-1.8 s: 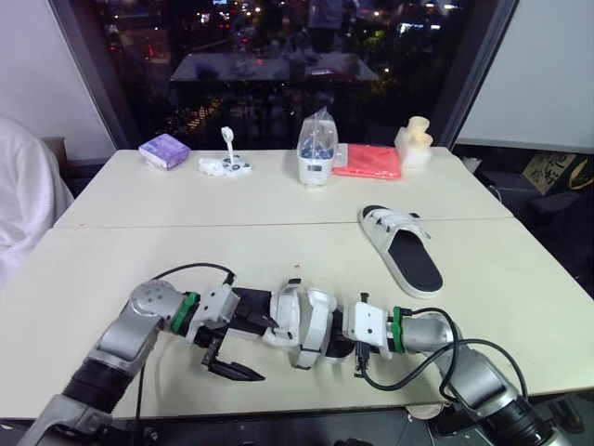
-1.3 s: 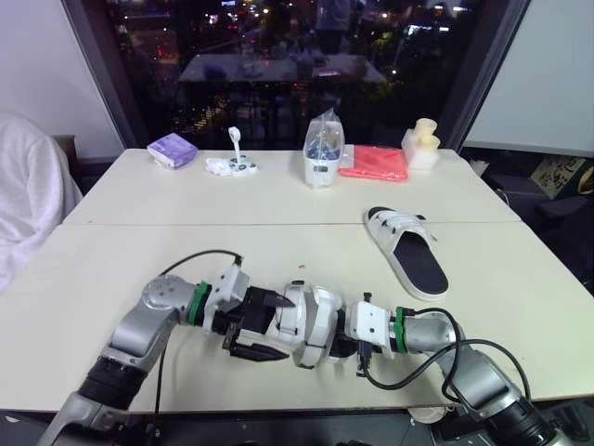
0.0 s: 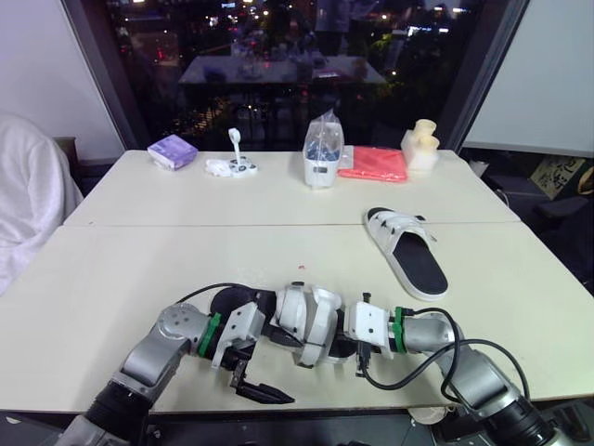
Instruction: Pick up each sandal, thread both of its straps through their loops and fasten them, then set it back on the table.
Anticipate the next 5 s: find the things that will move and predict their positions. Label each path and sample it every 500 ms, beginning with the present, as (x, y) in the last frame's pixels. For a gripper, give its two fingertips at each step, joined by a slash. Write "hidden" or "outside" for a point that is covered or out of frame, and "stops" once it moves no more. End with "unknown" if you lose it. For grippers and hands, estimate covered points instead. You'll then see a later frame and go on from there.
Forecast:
left gripper: (304, 346)/(295, 400) (302, 361)/(301, 385) (304, 376)/(304, 390) (305, 388)/(307, 395) (303, 387)/(305, 394) (319, 341)/(319, 346) (325, 295)/(332, 321) (337, 276)/(346, 305) (345, 282)/(349, 301) (351, 292)/(350, 300) (347, 290)/(344, 295)

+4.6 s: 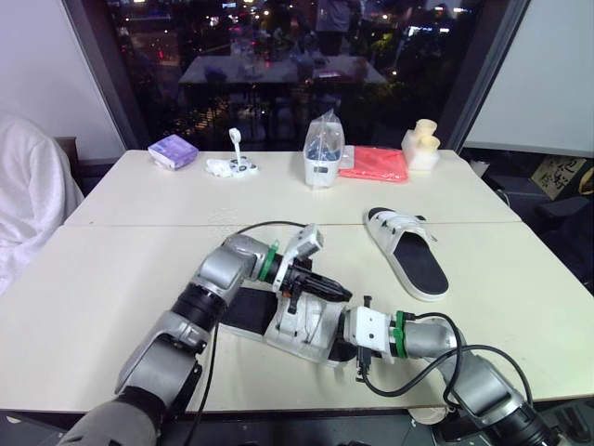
white sandal with black insole: (283, 325) (284, 325) (285, 325) (285, 324) (284, 325) (284, 325) (287, 325) (290, 326) (293, 326) (297, 326) (278, 297)
left gripper: (353, 295)/(350, 300) (346, 288)/(343, 294) (338, 282)/(336, 288) (328, 272)/(327, 281) (312, 256)/(316, 274) (296, 239)/(306, 267) (271, 255)/(273, 292) (293, 262)/(285, 305) (313, 287)/(304, 314) (330, 318)/(323, 324) (304, 279)/(299, 286)
right gripper: (315, 336)/(315, 341) (316, 336)/(316, 341) (317, 336)/(317, 341) (318, 337)/(318, 341) (318, 337)/(318, 342) (318, 338)/(318, 343) (328, 341)/(328, 346) (352, 341)/(352, 345) (366, 338)/(366, 342) (378, 334)/(378, 338) (371, 331)/(372, 334)

